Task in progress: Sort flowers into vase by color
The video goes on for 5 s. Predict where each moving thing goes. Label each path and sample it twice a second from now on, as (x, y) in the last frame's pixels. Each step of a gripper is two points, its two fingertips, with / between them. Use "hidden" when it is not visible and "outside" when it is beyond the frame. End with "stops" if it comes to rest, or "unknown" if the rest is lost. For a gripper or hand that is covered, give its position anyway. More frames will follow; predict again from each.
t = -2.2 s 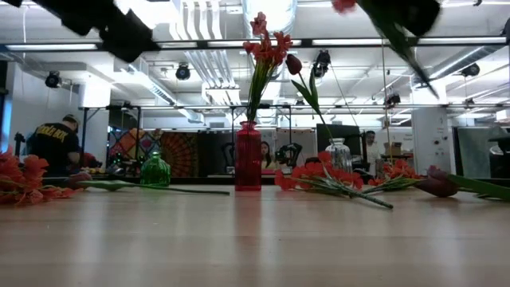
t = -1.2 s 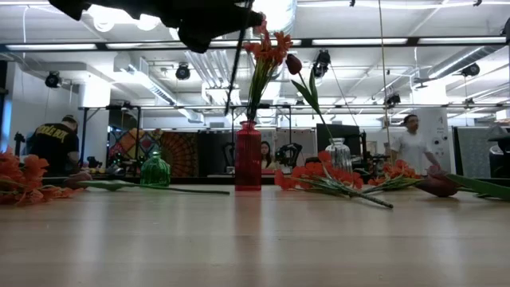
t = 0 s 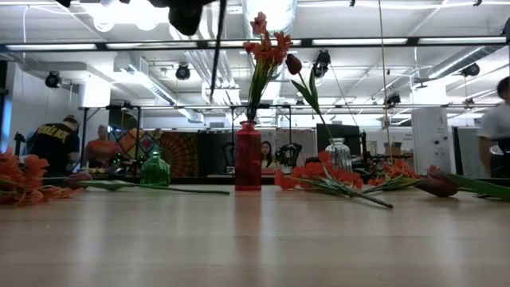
orange-red blossom sprig: (221, 22) (204, 31) (187, 40) (176, 57) (163, 71) (165, 81) (166, 86) (168, 90) (169, 94) (174, 113) (175, 117)
robot's left gripper: outside (195, 10)/(195, 10) (189, 62)/(189, 62) (178, 86)/(178, 86) (167, 93)/(167, 93) (169, 100)/(169, 100) (170, 107)/(170, 107) (169, 108)/(170, 108) (168, 112)/(169, 111) (162, 118)/(168, 117) (152, 115)/(159, 112)

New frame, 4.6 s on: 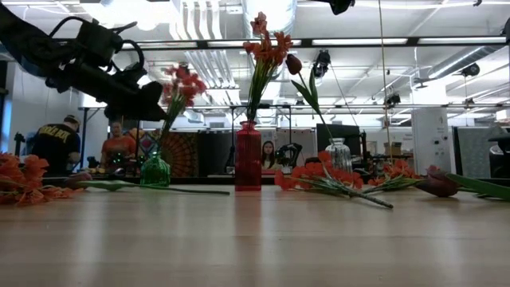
robot's left gripper: (160, 119)/(166, 118) (157, 107)/(163, 102) (164, 61)/(164, 51) (160, 50)/(159, 39) (153, 62)/(151, 51) (153, 65)/(151, 55) stops
robot's right gripper: outside outside (309, 30)/(314, 46) (366, 84)/(379, 90) (357, 86)/(374, 92) (373, 139)/(392, 139) (388, 167)/(412, 166) (391, 178)/(415, 179) (386, 188)/(410, 190) (388, 186)/(411, 187) (386, 174)/(409, 175)

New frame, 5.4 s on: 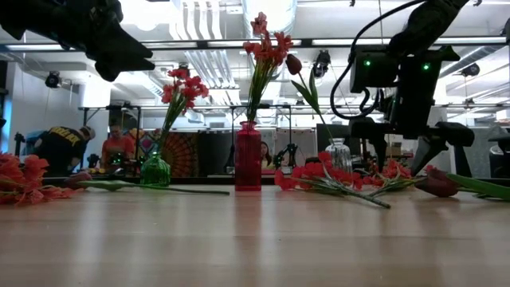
orange-red blossom sprig: (394, 179) (394, 179) (393, 179) (393, 179) (394, 180) (383, 138) (366, 88) (349, 43) (339, 12) (341, 4) (322, 4)
robot's left gripper: (152, 66)/(150, 56) (152, 66)/(150, 57) (153, 64)/(151, 55) (153, 64)/(151, 54) (153, 64)/(151, 54) (153, 64)/(151, 54) (153, 64)/(151, 54) (153, 64)/(151, 54) (154, 63)/(152, 53) (156, 21)/(147, 6) outside
robot's right gripper: (381, 171)/(410, 175) (377, 171)/(408, 175) (380, 186)/(409, 192) (389, 188)/(407, 191) (395, 188)/(402, 190) (381, 149)/(382, 149) (364, 83)/(364, 83) (345, 35)/(346, 36) outside outside outside

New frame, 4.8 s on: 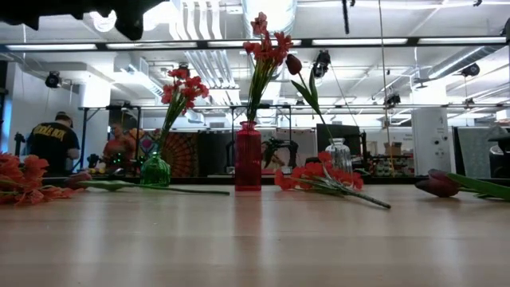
orange-red blossom sprig: (344, 4) (290, 5) (247, 8) (233, 10) (230, 11) (221, 11) (216, 9) (220, 8) (231, 7) (240, 7) (235, 12)
robot's left gripper: outside outside outside (236, 7)/outside (251, 10)/(251, 10) (240, 23)/(240, 23) (232, 21)/(232, 21) (240, 16)/(240, 16) (240, 18)/(240, 17) (219, 32)/(216, 22) (184, 9)/(185, 4)
robot's right gripper: outside outside outside outside outside outside outside outside outside outside (249, 7)/(249, 7)

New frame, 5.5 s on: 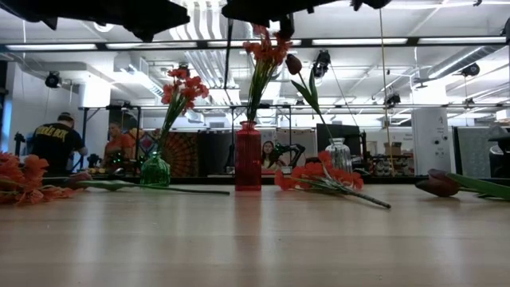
orange-red blossom sprig: (231, 16) (233, 22) (236, 28) (237, 34) (237, 39) (236, 43) (235, 52) (235, 52) (235, 53) (236, 48) (235, 46)
orange-red blossom sprig: (263, 80) (263, 82) (264, 84) (264, 86) (264, 88) (264, 89) (264, 91) (264, 91) (264, 91) (264, 88) (263, 86)
robot's left gripper: (188, 19)/(186, 14) (169, 17)/(168, 12) (157, 8)/(155, 3) (157, 9)/(156, 4) (157, 10)/(156, 5) (157, 10)/(156, 4) (157, 10)/(156, 5) (160, 13)/(159, 8) (166, 19)/(165, 15) (170, 23)/(169, 19) (189, 32)/(188, 29)
robot's right gripper: (225, 12)/(225, 12) (226, 38)/(226, 38) (234, 46)/(234, 46) (236, 50)/(236, 50) (237, 54)/(237, 54) (233, 61)/(233, 61) (232, 65)/(232, 65) (233, 64)/(233, 64) (230, 66)/(235, 67) (229, 55)/(239, 58) (227, 51)/(238, 54)

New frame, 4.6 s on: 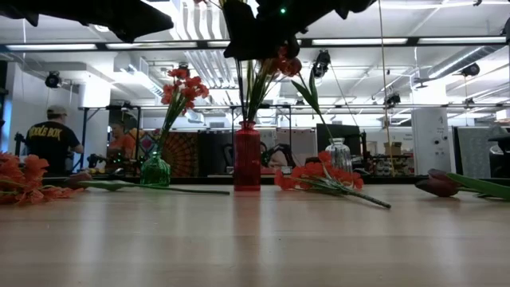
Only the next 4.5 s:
red glass vase: (247, 157) (247, 157) (247, 157) (248, 157) (250, 157) (255, 157) (265, 156) (271, 156) (275, 156) (277, 156)
orange-red blossom sprig: (264, 87) (263, 86) (263, 85) (263, 85) (264, 84) (266, 82) (271, 81) (274, 80) stops
robot's left gripper: (172, 25)/(171, 21) (195, 25)/(193, 21) (214, 26)/(213, 20) (232, 23)/(233, 17) (235, 19)/(235, 18) (235, 24)/(235, 24) stops
robot's right gripper: (228, 54)/(239, 57) (228, 53)/(239, 56) (228, 54)/(239, 56) (228, 54)/(239, 56) (228, 53)/(238, 55) (225, 49)/(239, 52) (224, 40)/(238, 44) (225, 40)/(239, 43) (224, 34)/(239, 37) (226, 37)/(241, 41)

